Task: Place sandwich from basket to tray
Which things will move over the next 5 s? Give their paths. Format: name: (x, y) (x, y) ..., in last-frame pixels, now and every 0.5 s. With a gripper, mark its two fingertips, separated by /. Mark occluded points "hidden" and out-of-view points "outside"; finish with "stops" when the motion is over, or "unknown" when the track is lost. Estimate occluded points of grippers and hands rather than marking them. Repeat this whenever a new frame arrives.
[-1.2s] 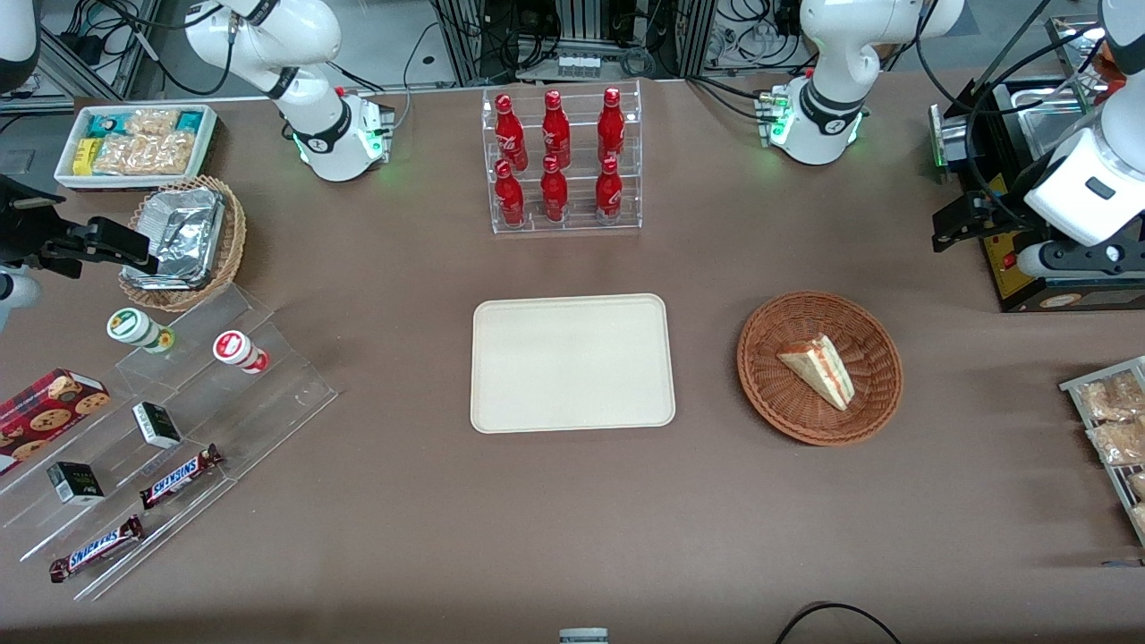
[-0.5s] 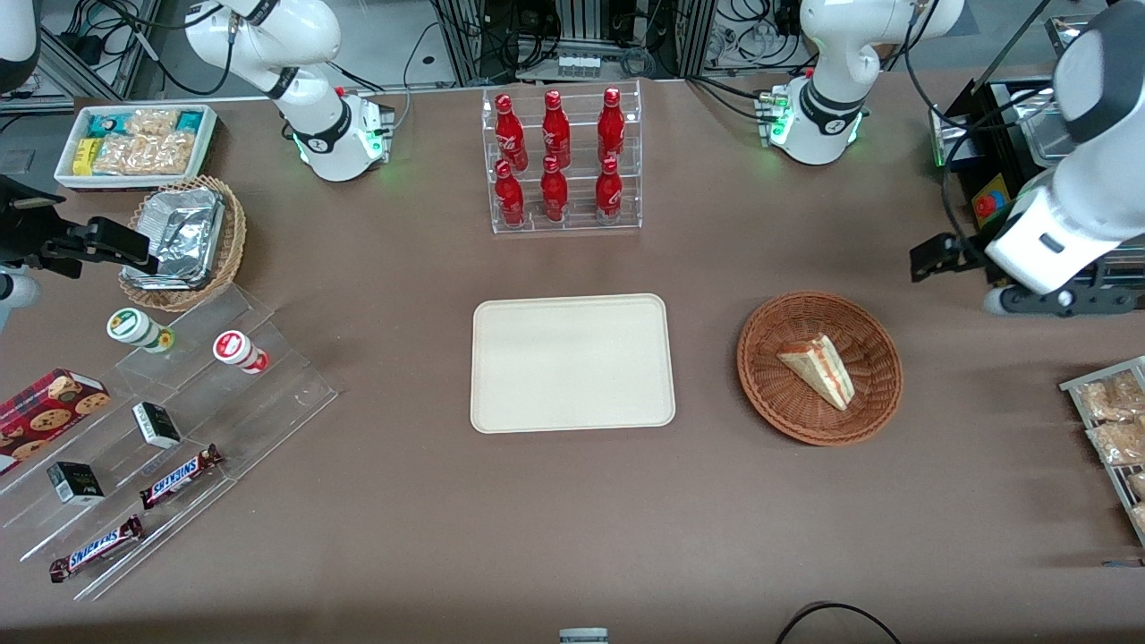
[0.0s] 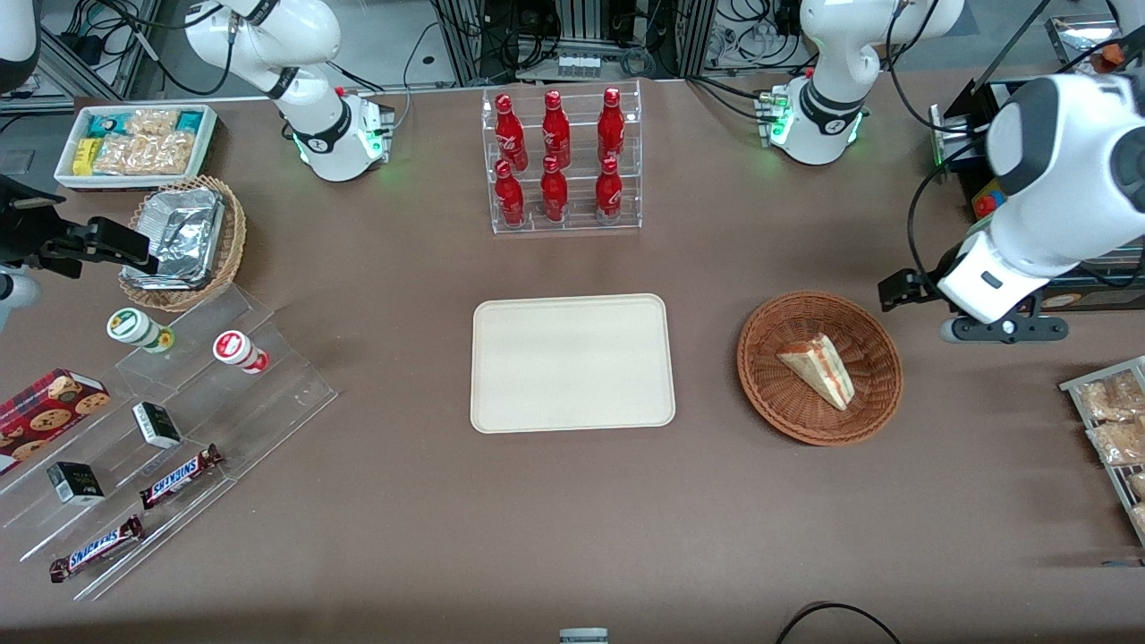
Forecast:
triangular sandwich: (819, 368) (819, 368) (819, 368) (819, 368) (819, 368) (819, 368) (787, 370) (751, 372) (688, 368) (613, 362) (576, 362)
gripper: (887, 305)/(948, 304) (861, 329)/(914, 316) (826, 349)/(863, 318) (813, 357)/(843, 321) (803, 371)/(830, 335) (805, 368)/(821, 346) (824, 349)/(831, 340) (768, 356)/(774, 351) (657, 353)/(665, 350) (585, 339)/(593, 337) (567, 339)/(575, 338)

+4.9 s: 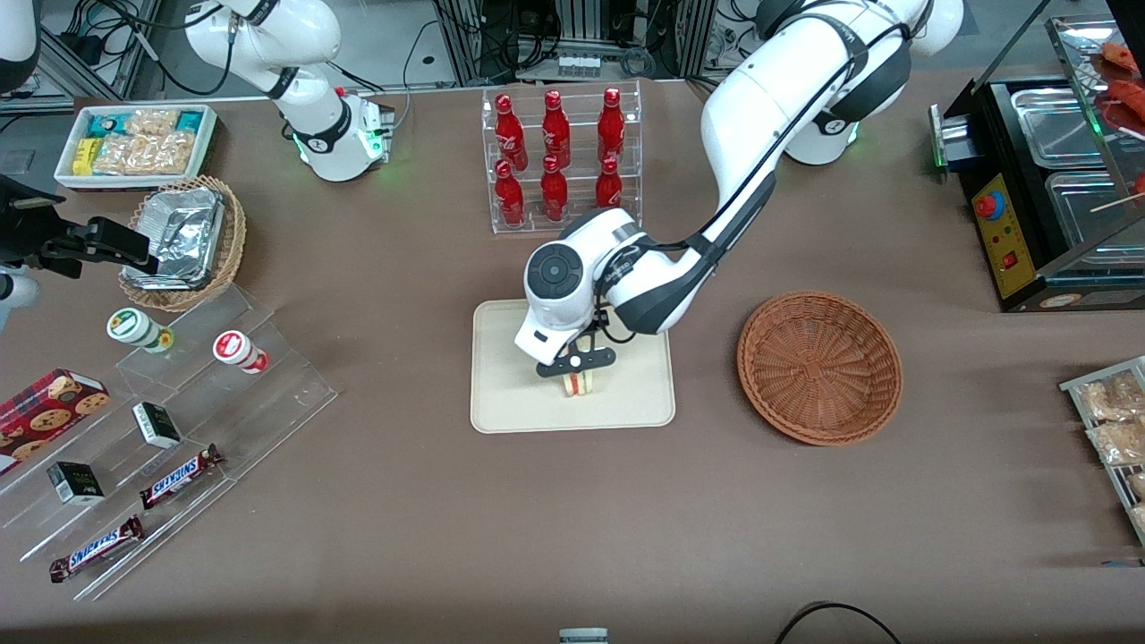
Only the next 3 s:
gripper: (570, 338)/(578, 337) (571, 345)/(579, 343) (563, 348)/(581, 345) (548, 355)/(599, 345) (594, 357)/(648, 344) (683, 367)/(741, 357) (740, 345)/(800, 342)

